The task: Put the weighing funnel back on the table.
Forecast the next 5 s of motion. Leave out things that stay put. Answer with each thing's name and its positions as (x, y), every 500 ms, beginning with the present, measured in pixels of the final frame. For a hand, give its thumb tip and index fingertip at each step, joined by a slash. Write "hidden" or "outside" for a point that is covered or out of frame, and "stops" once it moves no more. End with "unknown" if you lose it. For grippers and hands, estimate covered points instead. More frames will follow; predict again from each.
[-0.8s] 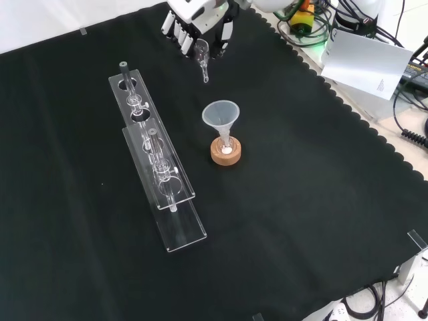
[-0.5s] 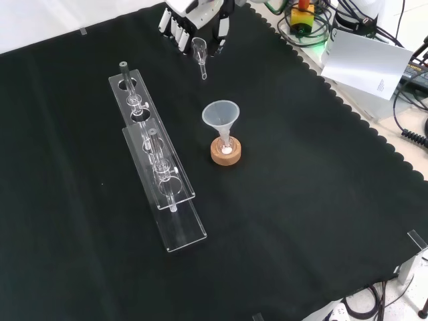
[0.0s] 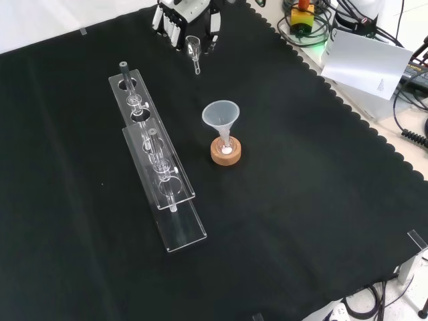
glass weighing funnel: (194, 51) (188, 53) (185, 60) (186, 73) (184, 82) (183, 87) (184, 89) (186, 91) (189, 93) (190, 96) (188, 99)
five-fingered robot hand: (205, 51)/(185, 50) (199, 53)/(178, 52) (196, 60)/(176, 58) (196, 72)/(176, 71) (194, 82)/(174, 81) (193, 86)/(173, 86) (195, 89)/(175, 88) (197, 91)/(177, 90) (200, 92)/(180, 92) (200, 95)/(180, 95) (198, 99)/(179, 98)

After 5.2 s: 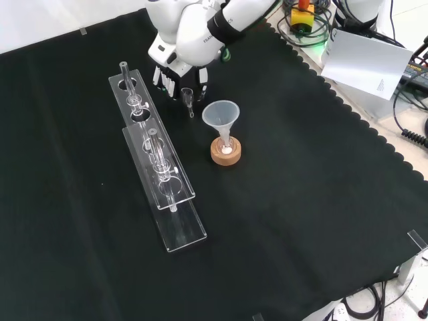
five-fingered robot hand: (198, 100)/(179, 99) (197, 103)/(177, 101) (195, 104)/(175, 104) (192, 103)/(173, 103) (190, 101)/(171, 103) (191, 102)/(172, 104) (191, 100)/(168, 103) (189, 88)/(160, 92) (193, 73)/(162, 75) (201, 54)/(167, 56) (217, 40)/(182, 41)

